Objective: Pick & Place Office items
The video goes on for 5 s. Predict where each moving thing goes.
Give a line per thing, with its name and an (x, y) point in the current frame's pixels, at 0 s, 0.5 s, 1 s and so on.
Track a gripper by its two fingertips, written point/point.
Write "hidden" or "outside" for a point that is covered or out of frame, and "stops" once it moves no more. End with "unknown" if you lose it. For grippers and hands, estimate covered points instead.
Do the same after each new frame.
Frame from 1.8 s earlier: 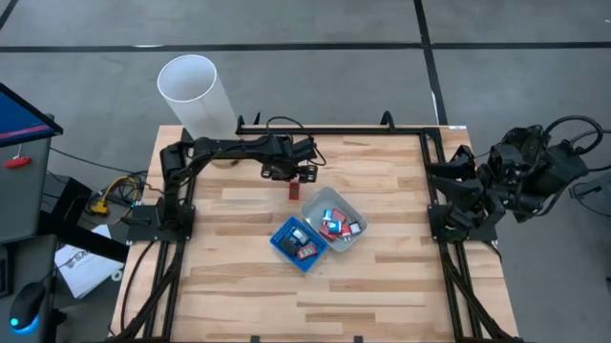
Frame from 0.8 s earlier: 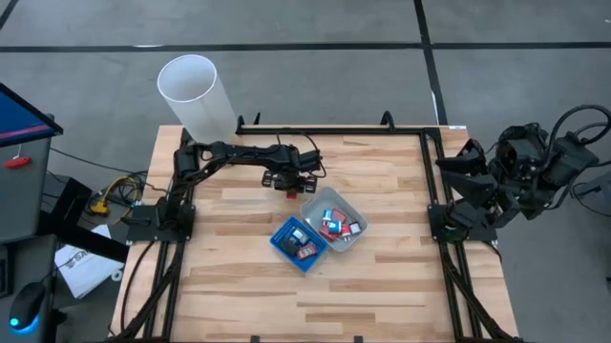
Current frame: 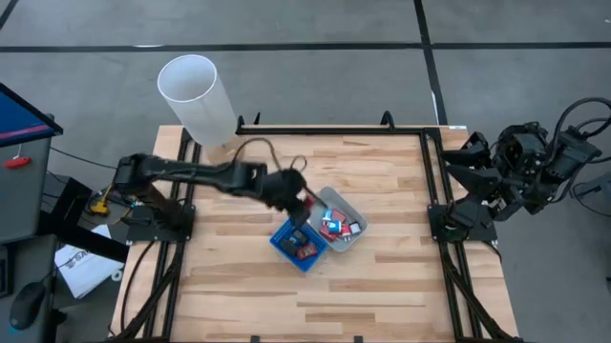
small red rectangular item: (306, 203) (346, 215) (345, 217) (337, 224) hidden hidden (304, 250) stops
robot's left gripper: (303, 201)/(308, 207) (344, 216)/(348, 223) (342, 216)/(346, 223) (317, 234)/(320, 242) (302, 242)/(307, 248) (303, 242)/(309, 247) (305, 240)/(313, 248) (290, 233)/(298, 244) (280, 245)/(284, 254) (281, 205)/(281, 216) (256, 206)/(254, 218)
robot's right gripper: (448, 168)/(443, 156) (449, 170)/(442, 157) (447, 173)/(441, 161) (446, 175)/(440, 162) (443, 180)/(437, 167) (445, 181)/(438, 168) (443, 184)/(437, 170) (449, 189)/(441, 176) (457, 188)/(448, 174) (442, 181)/(437, 167) (443, 165)/(438, 154)

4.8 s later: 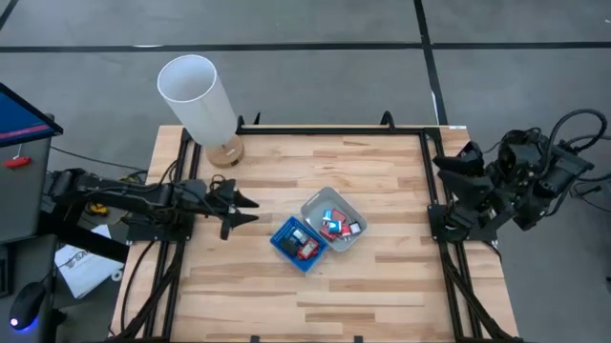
robot's left gripper: (261, 207)/(260, 218) (252, 213)/(250, 225) (247, 215)/(245, 225) (247, 216)/(246, 223) (247, 222)/(247, 227) stops
robot's right gripper: (440, 173)/(435, 161) (434, 147)/(431, 139) (426, 145)/(423, 139) (430, 147)/(427, 139) (422, 200)/(419, 186) (337, 234)/(337, 220) (327, 212)/(323, 199) (376, 204)/(374, 192) (387, 208)/(386, 197) (383, 216)/(381, 204) (382, 218)/(380, 207)

